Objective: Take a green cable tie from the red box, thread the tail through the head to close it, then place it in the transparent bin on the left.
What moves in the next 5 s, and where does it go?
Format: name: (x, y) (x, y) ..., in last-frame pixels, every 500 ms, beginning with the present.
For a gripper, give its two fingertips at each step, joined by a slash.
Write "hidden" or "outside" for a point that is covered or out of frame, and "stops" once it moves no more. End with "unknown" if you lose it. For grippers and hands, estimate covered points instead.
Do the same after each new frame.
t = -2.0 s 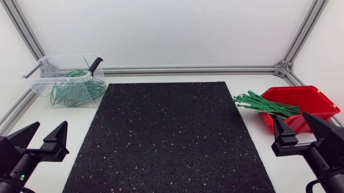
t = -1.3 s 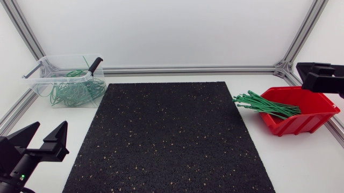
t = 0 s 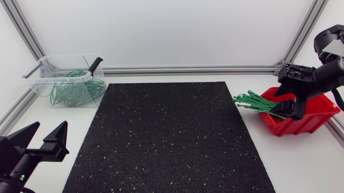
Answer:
green cable tie: (277, 112) (277, 112) (277, 112) (277, 112) (279, 115) (279, 115) (279, 115) (279, 115) (290, 104) (293, 90) (281, 86)
robot's right gripper: (269, 113)/(274, 96) (261, 123)/(261, 111) (256, 118)/(257, 110) (257, 115)/(258, 107) (265, 120)/(265, 119) (267, 128)/(266, 118) (263, 124)/(262, 112) (262, 119)/(262, 117) (268, 108)/(268, 108) (281, 73)/(281, 73) (263, 62)/(263, 62)

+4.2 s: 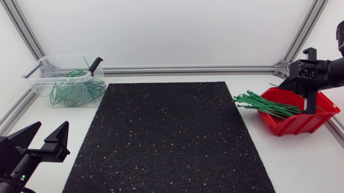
green cable tie: (297, 97) (291, 85) (272, 89) (219, 113) (180, 124) (157, 130) (174, 131) (180, 134) (182, 136) stops
robot's right gripper: (277, 90)/(277, 89) (275, 67)/(275, 67) (256, 61)/(256, 61) (199, 81)/(199, 81) (164, 93)/(164, 93) (157, 90)/(157, 90) (185, 104)/(185, 104) (186, 111)/(201, 115) (175, 121)/(196, 110) (160, 145)/(172, 124) (162, 164)/(161, 136)

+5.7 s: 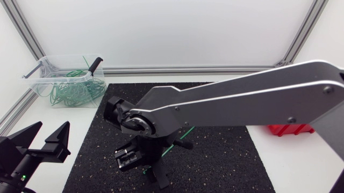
green cable tie: (183, 137) (182, 140) (182, 144) (182, 148) (186, 128) (194, 126) (195, 127) (183, 129) (174, 129) (166, 130) (164, 131)
robot's left gripper: (44, 123)/(73, 124) (44, 123)/(73, 124) (44, 123)/(73, 124) (44, 123)/(73, 124) (50, 123)/(78, 125) (71, 114)/(93, 120) (99, 112)/(114, 122) (116, 104)/(126, 122) (128, 97)/(132, 118) (136, 96)/(135, 120) (146, 101)/(145, 120)
robot's right gripper: (152, 177)/(145, 159) (148, 180)/(144, 169) (147, 178)/(145, 173) (146, 167)/(145, 166) (145, 127)/(145, 126) (150, 109)/(150, 107) (153, 101)/(152, 100) (142, 97)/(141, 97) (134, 94)/(134, 94) (131, 100)/(130, 99) (131, 99)/(131, 98)

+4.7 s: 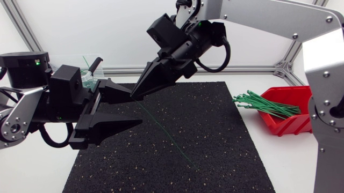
green cable tie: (163, 130) (165, 133) (167, 135) (168, 138) (160, 134) (153, 130) (152, 133) (150, 136) (151, 131) (155, 126) (155, 124)
robot's left gripper: (144, 99)/(142, 124) (146, 101)/(145, 116) (148, 108)/(147, 118) (149, 113)/(148, 117) (148, 116)/(148, 116) (134, 109)/(134, 109) (139, 116)/(139, 116) (141, 117)/(141, 117) (139, 112)/(139, 113) (134, 80)/(136, 93) (141, 82)/(140, 89)
robot's right gripper: (131, 99)/(130, 99) (132, 100)/(131, 100) (134, 103)/(133, 103) (135, 106)/(134, 105) (137, 106)/(135, 103) (151, 129)/(146, 110) (144, 130)/(146, 111) (136, 125)/(138, 116) (137, 120)/(137, 119) (139, 101)/(139, 101) (142, 92)/(142, 92)

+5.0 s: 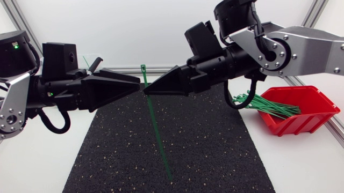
green cable tie: (155, 124) (154, 124) (153, 125) (153, 126) (153, 127) (152, 128) (150, 127) (145, 123) (141, 120) (142, 123) (140, 120)
robot's left gripper: (141, 82)/(140, 89) (145, 87)/(144, 91) (145, 86)/(144, 88) (145, 85)/(144, 87) (145, 86)/(145, 87) (146, 87)/(146, 87) (147, 87)/(147, 87) (144, 87)/(144, 87) (136, 78)/(136, 78) (140, 82)/(140, 82) (140, 75)/(140, 75)
robot's right gripper: (142, 92)/(142, 92) (143, 92)/(143, 92) (142, 93)/(142, 93) (140, 97)/(140, 97) (139, 97)/(139, 97) (139, 98)/(139, 98) (140, 99)/(140, 99) (149, 106)/(153, 103) (167, 125)/(172, 108) (164, 133)/(162, 111) (151, 140)/(144, 119)

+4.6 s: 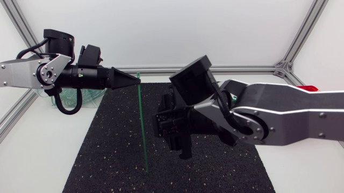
robot's right gripper: (160, 134)/(158, 111) (150, 141)/(142, 121) (150, 141)/(137, 128) (146, 148)/(130, 141) (143, 156)/(127, 154) (138, 161)/(127, 161) (139, 159)/(131, 158) (138, 158)/(132, 158) (135, 158)/(133, 158) (131, 156)/(131, 156) (133, 157)/(130, 157)

